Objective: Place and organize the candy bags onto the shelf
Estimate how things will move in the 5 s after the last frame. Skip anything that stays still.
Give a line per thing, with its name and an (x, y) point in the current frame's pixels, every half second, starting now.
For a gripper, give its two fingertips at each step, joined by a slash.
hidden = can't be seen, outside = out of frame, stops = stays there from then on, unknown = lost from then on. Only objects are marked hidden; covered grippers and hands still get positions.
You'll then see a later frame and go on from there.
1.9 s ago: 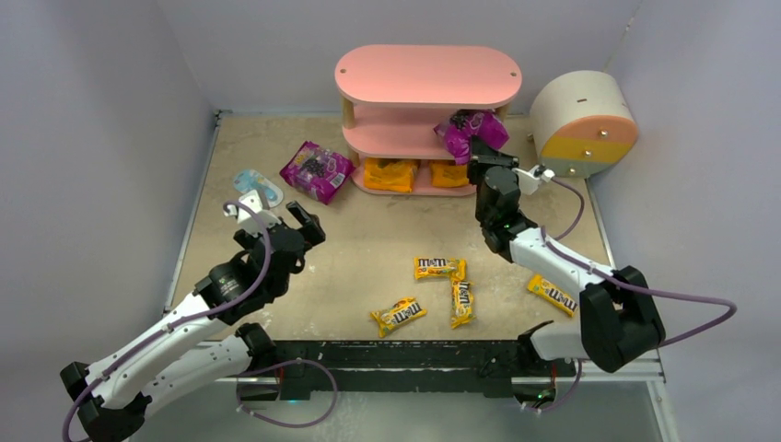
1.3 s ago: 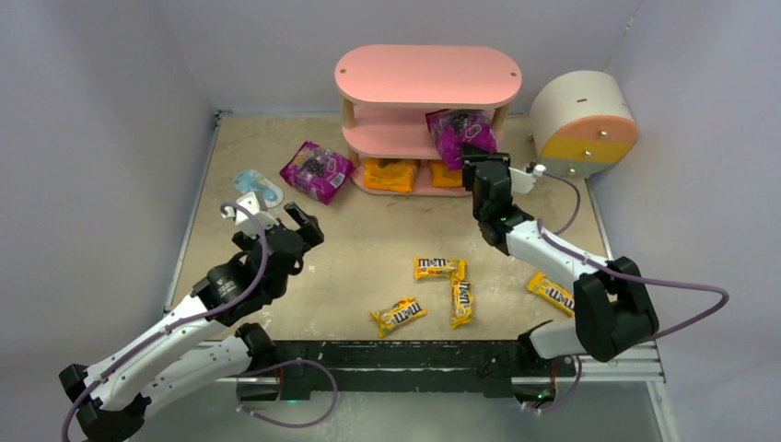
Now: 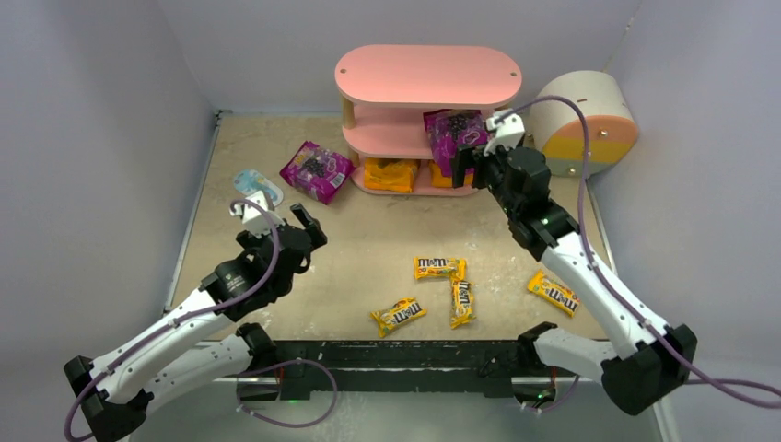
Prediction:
purple candy bag: (456, 140) (457, 138) (463, 135) (467, 128) (471, 125) (471, 125) (469, 126) stops
robot's left gripper: (279, 238)/(315, 221) (278, 240)/(314, 223) (274, 241)/(310, 223) (271, 243)/(307, 225) (270, 244)/(306, 226) (271, 245)/(307, 226) (271, 245)/(307, 226) (271, 245)/(308, 226) (275, 242)/(311, 224) (278, 221)/(308, 201) (294, 193)/(316, 172)
robot's right gripper: (451, 158)/(486, 149) (433, 162)/(458, 150) (451, 145)/(451, 145) (453, 132)/(453, 132) (461, 125)/(461, 125) (460, 127)/(465, 127) (441, 130)/(464, 131) (431, 131)/(456, 131) (442, 127)/(478, 127) (473, 192)/(508, 197) (467, 208)/(501, 209)

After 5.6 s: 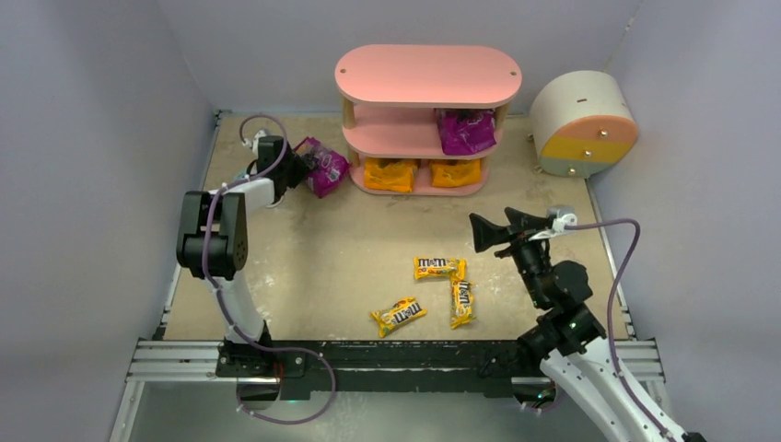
purple candy bag: (318, 166) (319, 197) (322, 222) (327, 234) (335, 241) (356, 237) (381, 189) (403, 149) (413, 135) (406, 139) (390, 140)
robot's left gripper: (305, 172)/(310, 167) (297, 189)/(300, 186) (308, 226)/(311, 223) (314, 236)/(317, 233) (321, 236)/(324, 233) (291, 212)/(317, 196) (261, 209)/(292, 193) (271, 213)/(302, 199) (275, 212)/(306, 198) (300, 212)/(325, 197) (314, 203)/(338, 188)
robot's right gripper: (471, 213)/(503, 207) (423, 238)/(453, 221) (354, 283)/(365, 251) (324, 282)/(331, 249) (326, 263)/(328, 254) (366, 239)/(366, 239) (394, 194)/(394, 194) (420, 140)/(420, 140) (425, 121)/(425, 121) (433, 140)/(433, 140) (404, 149)/(404, 149)

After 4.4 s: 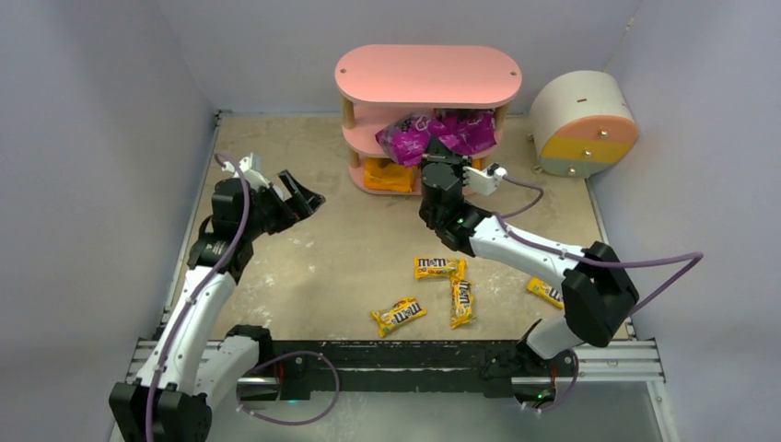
purple candy bag: (409, 139) (391, 139) (390, 143) (384, 138) (383, 136) (391, 132) stops
robot's left gripper: (296, 212)/(323, 198) (315, 204)/(339, 189) (324, 177)/(345, 164) (346, 163)/(359, 155) (346, 148)/(362, 139) (350, 142)/(369, 131) (330, 141)/(357, 130) (323, 139)/(352, 128) (329, 147)/(357, 137) (352, 142)/(368, 134) (353, 141)/(368, 133)
robot's right gripper: (434, 138)/(434, 138) (407, 149)/(407, 149) (406, 165)/(407, 165) (399, 154)/(401, 159) (388, 140)/(395, 150) (375, 144)/(387, 153) (374, 132)/(388, 138) (377, 137)/(398, 145) (397, 160)/(428, 169) (433, 191)/(464, 197) (405, 143)/(430, 150)

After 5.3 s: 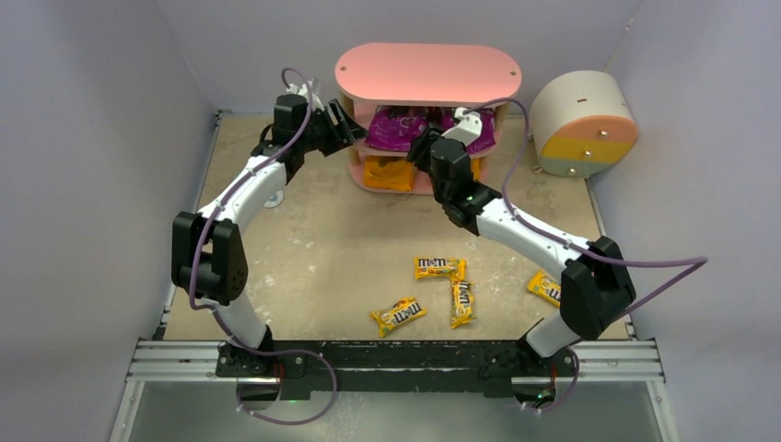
yellow M&M's bag: (398, 316) (398, 316) (398, 316) (398, 316) (398, 316) (398, 316) (398, 316) (399, 316) (403, 316) (409, 307) (418, 280)
robot's left gripper: (354, 141)/(368, 133) (363, 126)/(377, 120) (369, 132)/(377, 129) (364, 134)/(372, 131) (349, 141)/(375, 133) (279, 208)/(312, 199) (297, 242)/(327, 232) (351, 311)/(370, 308) (369, 315)/(385, 312) (388, 310)/(389, 310) (408, 274)/(408, 276)
robot's right gripper: (414, 139)/(430, 144) (417, 140)/(418, 140) (419, 149)/(419, 149) (427, 166)/(427, 166) (438, 162)/(457, 167) (484, 202)/(517, 215) (456, 241)/(489, 244) (439, 256)/(469, 254) (441, 252)/(470, 251) (440, 252)/(469, 251) (424, 262)/(444, 247)

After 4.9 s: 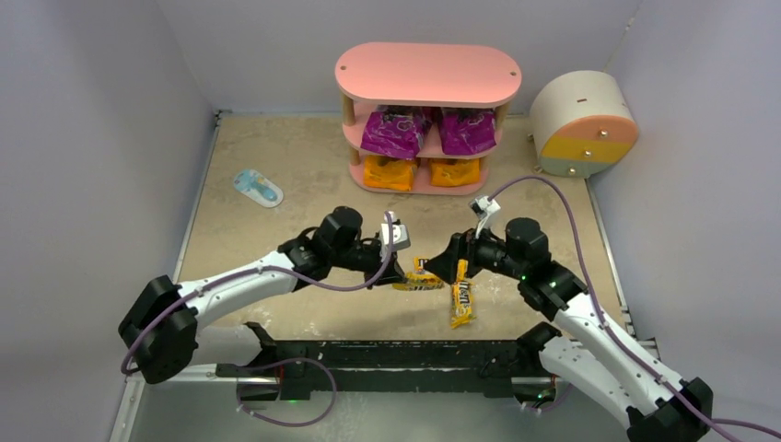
yellow M&M's bag: (417, 281) (423, 275) (425, 269) (425, 258) (446, 162) (471, 55) (474, 60) (478, 74) stops
robot's left gripper: (406, 278)/(406, 280) (413, 263)/(412, 265) (412, 256)/(412, 258) (409, 226)/(410, 260) (309, 189)/(350, 203) (296, 201)/(337, 206) (298, 205)/(339, 209) stops
robot's right gripper: (425, 263)/(446, 250) (427, 270)/(439, 252) (429, 280)/(434, 273) (432, 272)/(434, 271) (430, 202)/(432, 202) (473, 70)/(475, 71) (472, 74)/(479, 76) (482, 78)/(492, 82) (493, 81)/(502, 84) (488, 78)/(508, 82) (480, 84)/(495, 86)

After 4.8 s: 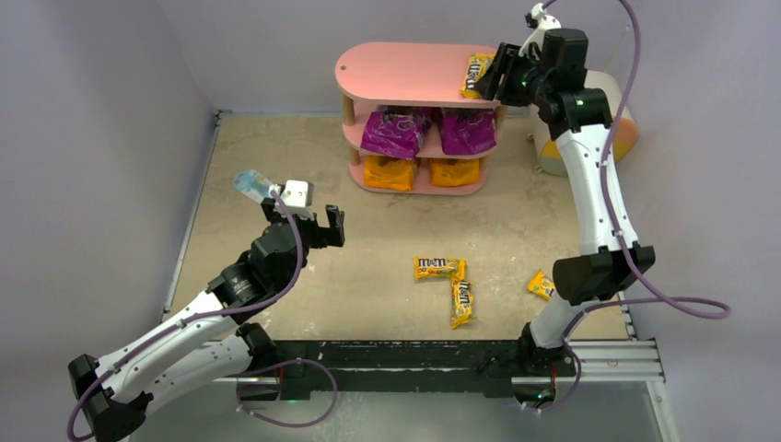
yellow M&M's bag: (439, 267) (439, 267) (439, 267) (439, 267) (439, 267) (438, 267) (432, 268) (423, 276) (409, 297) (409, 306) (404, 319)
robot's left gripper: (301, 206)/(342, 211) (301, 206)/(342, 211) (301, 206)/(342, 211) (306, 209)/(346, 214) (324, 230)/(360, 236) (336, 244)/(370, 251) (344, 241)/(377, 249) (385, 247)/(402, 276) (402, 291)/(393, 329) (410, 294)/(398, 327) (406, 288)/(395, 325)
robot's right gripper: (477, 84)/(496, 87) (490, 84)/(501, 85) (488, 87)/(499, 88) (494, 141)/(528, 143) (467, 247)/(493, 254) (460, 269)/(470, 273) (454, 266)/(454, 266) (427, 268)/(427, 268) (416, 293)/(416, 293) (413, 307)/(413, 307) (413, 311)/(413, 311)

